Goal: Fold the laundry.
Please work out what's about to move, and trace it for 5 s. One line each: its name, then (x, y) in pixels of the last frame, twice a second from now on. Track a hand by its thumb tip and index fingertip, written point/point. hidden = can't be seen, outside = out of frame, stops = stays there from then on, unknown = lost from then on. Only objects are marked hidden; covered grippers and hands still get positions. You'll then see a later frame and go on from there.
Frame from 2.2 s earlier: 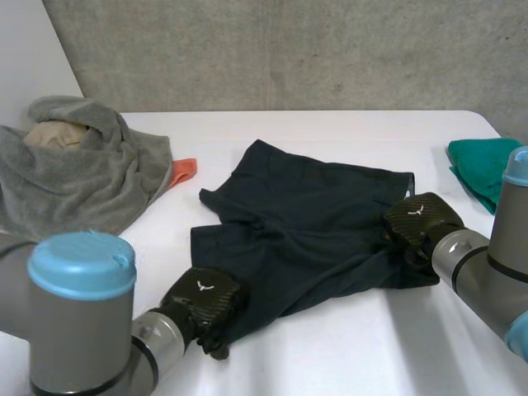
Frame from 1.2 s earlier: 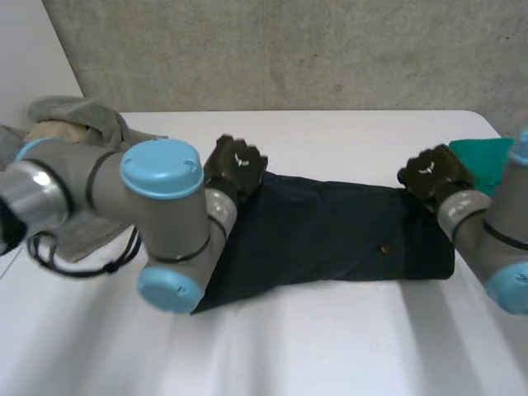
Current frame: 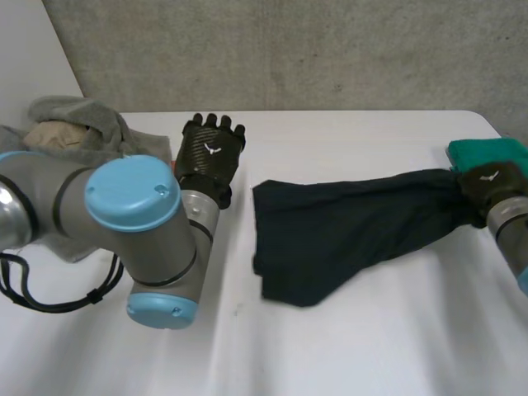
black shorts: (346, 228) (314, 236) (315, 239) (315, 239) (315, 239) (304, 225) (345, 133) (468, 129) (497, 156) (497, 163) (497, 163)
left robot hand: (225, 200)/(240, 128) (212, 203)/(229, 120) (295, 223)/(318, 153) (281, 228)/(307, 155) (292, 234)/(351, 155) (298, 231)/(364, 148) (310, 195)/(378, 101) (329, 177)/(398, 67) (335, 179)/(404, 66) (343, 172)/(419, 49) (87, 122)/(100, 53)
right robot hand: (470, 219)/(458, 189) (253, 229)/(244, 208) (362, 217)/(341, 150) (370, 222)/(341, 156) (350, 276)/(316, 208) (328, 251)/(304, 208) (371, 149)/(357, 110) outside outside outside (448, 171)/(422, 92)

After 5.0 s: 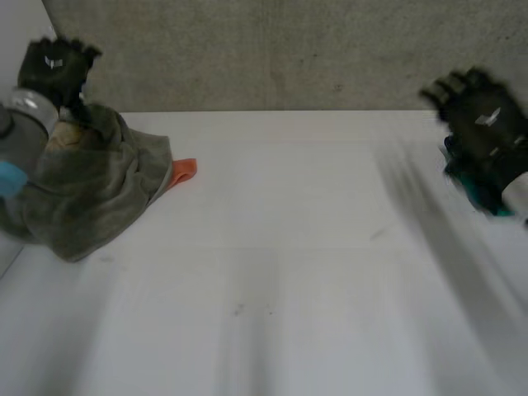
grey towel: (79, 177) (88, 167) (153, 199) (218, 232) (282, 264) (310, 243) (310, 245) (310, 244) (314, 237) (307, 221) (288, 194)
left robot hand: (87, 122)/(100, 53) (111, 85)/(120, 70) (122, 160)/(140, 128) (133, 235)/(159, 186) (144, 310)/(178, 243) (143, 281)/(168, 240) (150, 284)/(179, 236) (164, 244)/(182, 219) (171, 230)/(184, 207) (189, 212)/(199, 185) (216, 121)/(219, 87)
right robot hand: (448, 171)/(422, 92) (432, 234)/(395, 163) (417, 254)/(380, 189) (403, 273)/(365, 215) (388, 293)/(350, 242) (406, 205)/(388, 174) (407, 210)/(390, 183) (410, 221)/(393, 194) (397, 194)/(376, 153) (368, 181)/(347, 115) (378, 263)/(370, 190)

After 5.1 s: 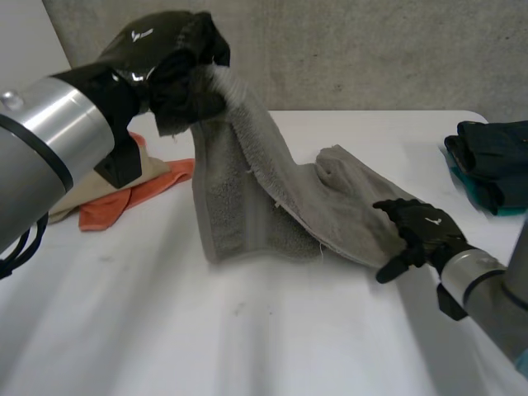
grey towel: (285, 188) (279, 155) (304, 191) (319, 121) (322, 92) (320, 149) (318, 201) (316, 219) (324, 181) (316, 170) (292, 205)
left robot hand: (222, 102)/(223, 67) (219, 61)/(214, 26) (181, 129)/(184, 103) (167, 98)/(173, 78) (167, 86)/(173, 65) (176, 141)/(180, 120) (183, 192)/(187, 171) (166, 231)/(176, 207) (159, 153)/(170, 127) (159, 138)/(172, 107) (155, 227)/(172, 186)
right robot hand: (380, 279)/(375, 205) (402, 219)/(406, 200) (458, 161)/(446, 141) (459, 104)/(444, 81) (456, 112)/(444, 81) (456, 195)/(440, 157) (455, 269)/(436, 227) outside (502, 85)/(488, 54) (482, 131)/(468, 105) (448, 208)/(436, 189)

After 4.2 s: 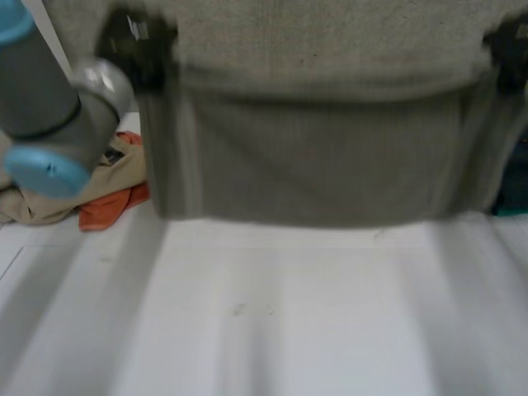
grey towel: (330, 148) (306, 184) (282, 219) (283, 218) (288, 212) (294, 209) (305, 242) (309, 247) (307, 237) (308, 239) (349, 250)
left robot hand: (162, 84)/(172, 59) (158, 173)/(172, 139) (153, 262)/(172, 218) (146, 307)/(170, 269) (146, 275)/(166, 243) (144, 249)/(160, 228) (140, 255)/(156, 232) (153, 230)/(168, 207) (175, 218)/(196, 170) (195, 239)/(218, 169) (178, 226)/(202, 147)
right robot hand: (502, 85)/(488, 54) (468, 162)/(455, 139) (435, 239)/(423, 223) (433, 242)/(422, 225) (430, 249)/(419, 231) (435, 253)/(423, 234) (462, 259)/(447, 241) (458, 233)/(443, 215) (451, 229)/(428, 185) (474, 253)/(458, 229) (472, 189)/(460, 164)

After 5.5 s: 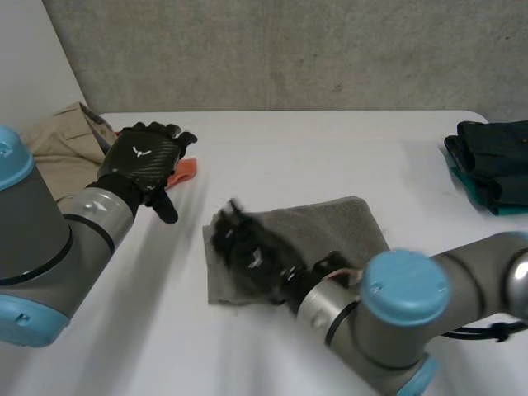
grey towel: (295, 252) (291, 253) (275, 256) (276, 260) (277, 262) (275, 262) (276, 249) (308, 200) (432, 163) (512, 139) (508, 142)
left robot hand: (172, 220)/(196, 139) (201, 221)/(228, 139) (195, 219)/(217, 135) (255, 243)/(267, 166) (255, 272)/(274, 198) (276, 210)/(335, 119) (278, 207)/(337, 118) (282, 195)/(344, 102) (300, 195)/(367, 99) (292, 190)/(356, 93) (208, 144)/(240, 52)
right robot hand: (225, 257)/(216, 234) (347, 282)/(326, 251) (242, 282)/(220, 247) (317, 257)/(289, 184) (322, 278)/(289, 213) (304, 318)/(256, 249) (299, 284)/(265, 226) (306, 215)/(288, 177) outside outside outside

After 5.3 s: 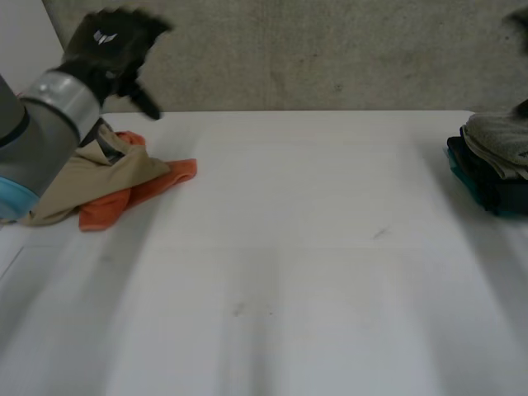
khaki shorts: (74, 167) (74, 169) (74, 169) (93, 174) (184, 196) (276, 218) (275, 217) (275, 211) (286, 156) (271, 233) (276, 229)
left robot hand: (157, 116)/(170, 27) (116, 157)/(121, 137) (216, 131)/(229, 97) (106, 146)/(123, 82) (226, 199)/(254, 132) (346, 252)/(384, 181) (206, 218)/(232, 152) (185, 213)/(198, 188) (163, 94)/(170, 51) (192, 218)/(214, 154) (177, 317)/(205, 247)
right robot hand: (516, 112)/(507, 19) (420, 235)/(386, 161) (433, 226)/(404, 150) (433, 228)/(403, 151) (439, 227)/(411, 150) (445, 226)/(418, 148) (410, 232)/(403, 157) (346, 215)/(337, 186) (426, 96)/(422, 53) (381, 229)/(359, 175) (417, 276)/(375, 219)

